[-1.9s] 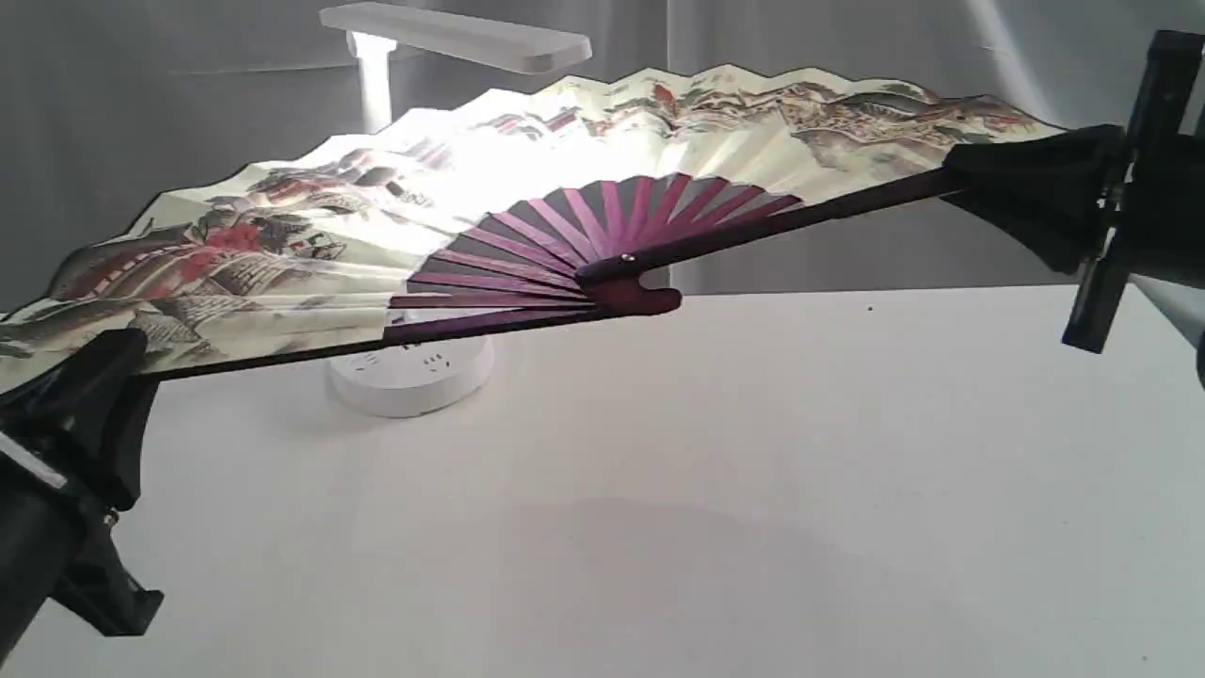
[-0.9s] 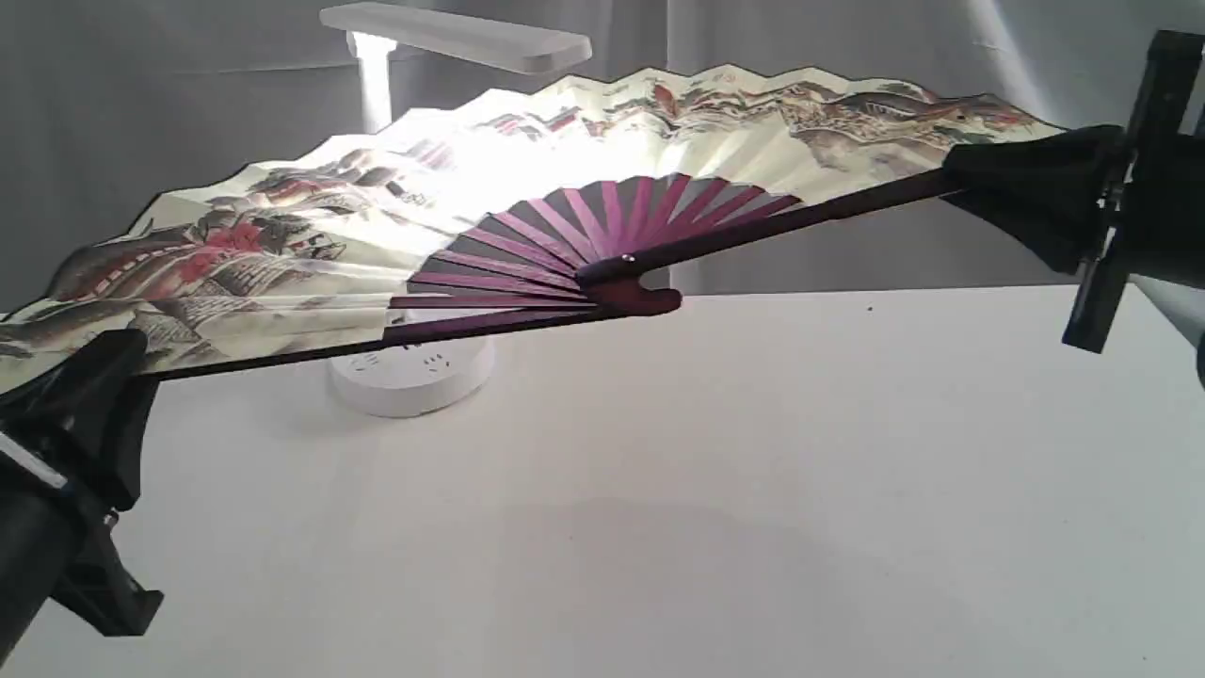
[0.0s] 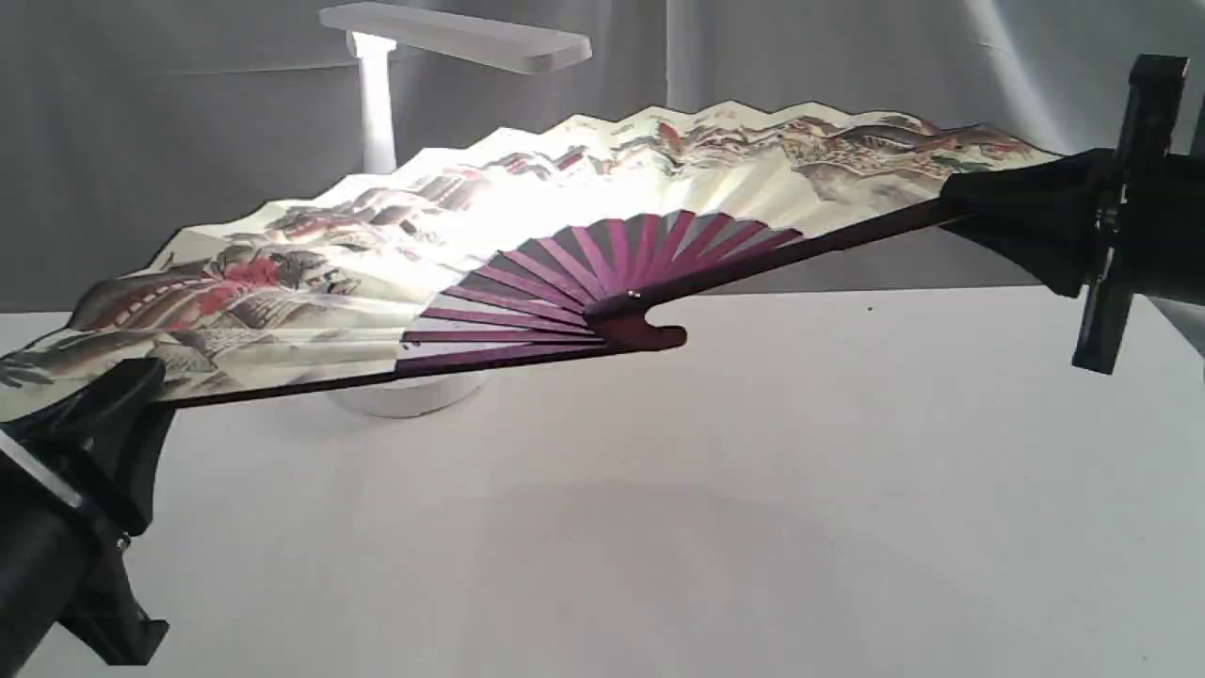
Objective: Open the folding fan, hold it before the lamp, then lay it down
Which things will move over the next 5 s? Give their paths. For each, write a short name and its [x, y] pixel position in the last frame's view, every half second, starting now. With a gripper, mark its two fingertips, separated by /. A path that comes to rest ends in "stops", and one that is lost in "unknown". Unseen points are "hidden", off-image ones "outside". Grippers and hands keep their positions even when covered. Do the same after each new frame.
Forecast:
painted folding fan: [523, 250] [557, 305] [630, 320] [682, 345] [719, 378] [737, 417] [737, 451] [724, 466] [712, 482] [706, 495] [706, 505]
robot's left gripper: [152, 375]/[148, 371] [196, 426]/[194, 421] [287, 411]/[286, 407] [357, 417]/[356, 412] [402, 452]/[402, 448] [418, 498]/[417, 494] [421, 520]/[421, 516] [417, 506]/[416, 502] [427, 540]/[428, 536] [429, 527]/[431, 523] [417, 605]/[454, 548]
robot's right gripper: [942, 198]/[941, 214] [951, 251]/[952, 266] [1012, 271]/[1014, 286] [1032, 287]/[1035, 301] [1048, 321]/[1054, 336] [1064, 374]/[1071, 390] [1070, 395]/[1079, 412] [1063, 399]/[1111, 464] [1049, 401]/[1100, 475] stops

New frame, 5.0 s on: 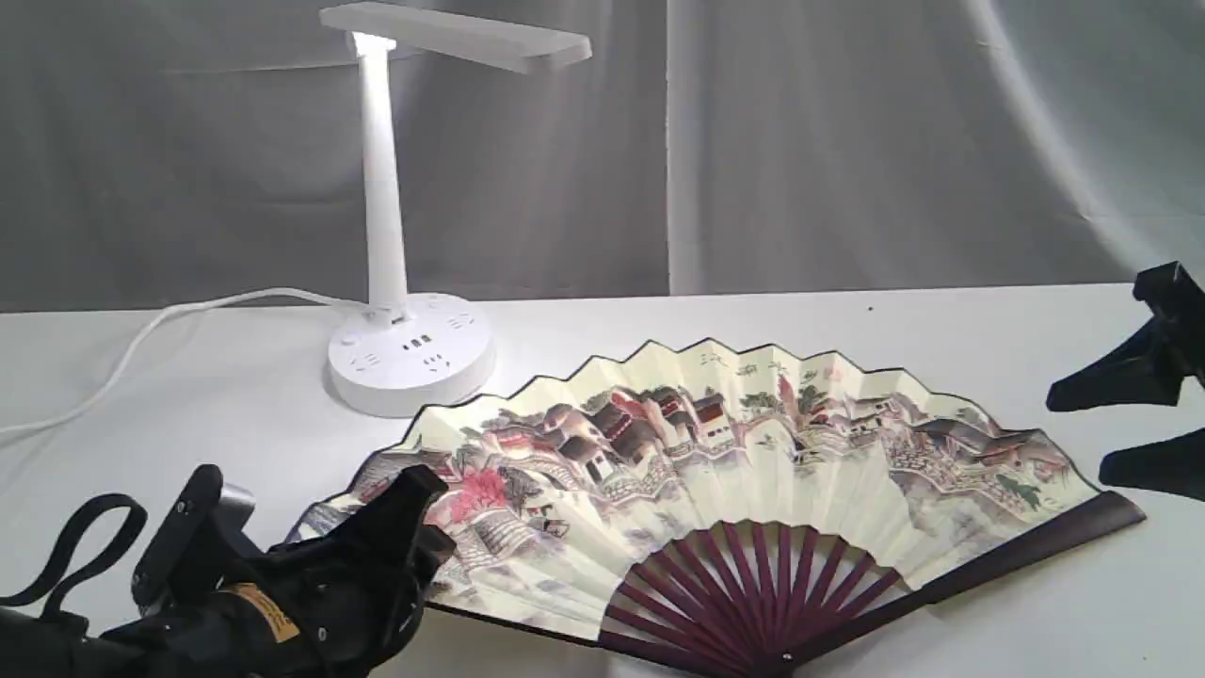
robot's left gripper: [417, 605]/[454, 548] [307, 631]/[375, 545] [210, 583]/[271, 533] [135, 560]/[135, 560] [93, 523]/[93, 523] [12, 541]/[12, 541] outside outside outside outside outside
robot's right gripper: [1047, 403]/[1099, 474] [1022, 409]/[1076, 472] [908, 461]/[968, 500] [984, 549]/[1008, 556] [1142, 470]/[1142, 470] outside outside outside outside outside outside

